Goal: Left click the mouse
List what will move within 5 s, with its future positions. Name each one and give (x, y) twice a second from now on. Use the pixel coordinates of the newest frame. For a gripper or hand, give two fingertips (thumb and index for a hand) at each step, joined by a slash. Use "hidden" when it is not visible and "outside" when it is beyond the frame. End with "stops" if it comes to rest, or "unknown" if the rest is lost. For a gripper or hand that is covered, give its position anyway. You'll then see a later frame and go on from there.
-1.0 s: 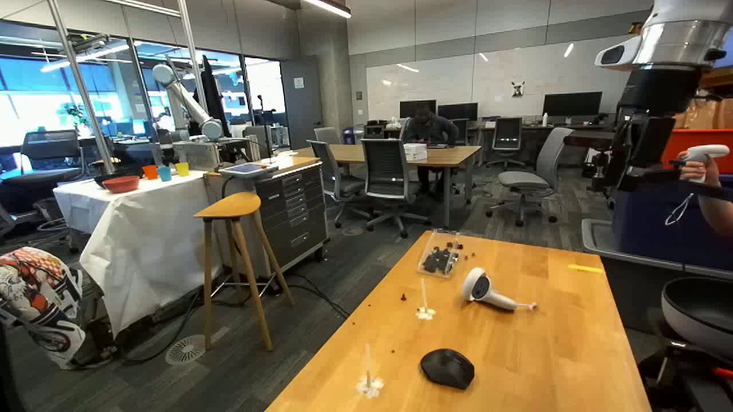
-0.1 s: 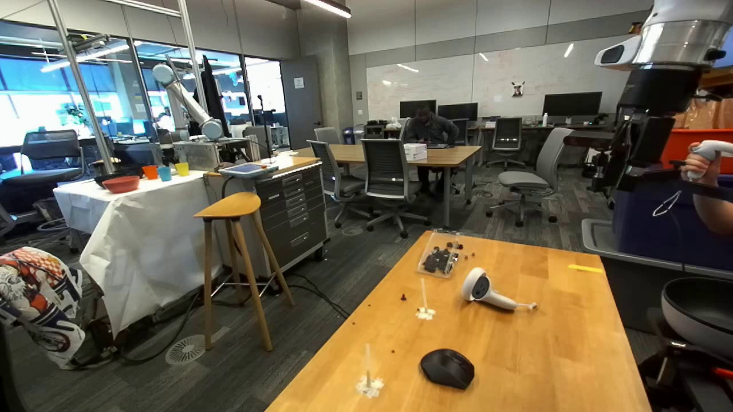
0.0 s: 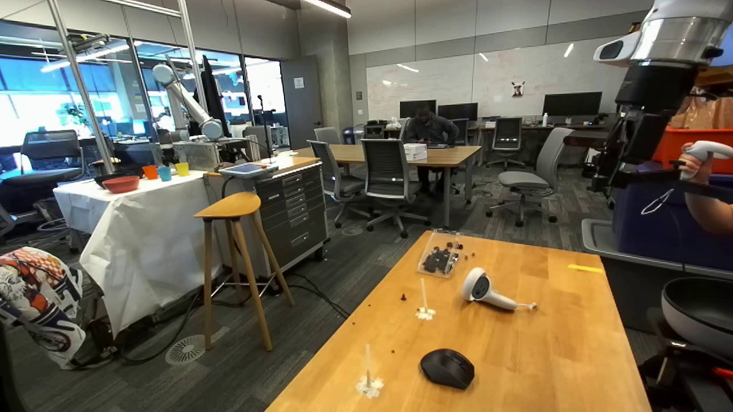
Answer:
human hand: (694, 150)/(683, 156) (659, 168)/(646, 174) (635, 188)/(623, 194) (610, 204)/(598, 209) (598, 225)/(588, 231) outside outside outside outside (638, 226)/(630, 229) (641, 209)/(632, 213)
gripper: (605, 176)/(616, 187) (560, 179)/(566, 194) (522, 233)/(523, 249) (487, 268)/(486, 271) (461, 281)/(461, 281) (455, 315)/(454, 317) (464, 341)/(464, 343) (471, 358)/(471, 359) (474, 368)/(474, 369) (473, 368)/(473, 369) (459, 350)/(459, 351)

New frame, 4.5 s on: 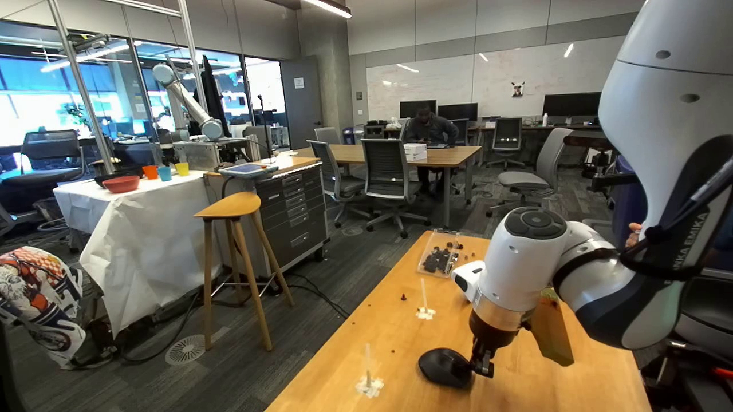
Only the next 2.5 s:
human hand: (638, 227)/(630, 230) (641, 210)/(631, 214) (644, 194)/(633, 198) (646, 177)/(633, 182) (630, 161)/(617, 166) (621, 152)/(608, 157)
gripper: (474, 368)/(474, 369) (460, 352)/(460, 354) (468, 335)/(468, 336) (491, 302)/(491, 303) (487, 249)/(487, 250) (474, 229)/(474, 230)

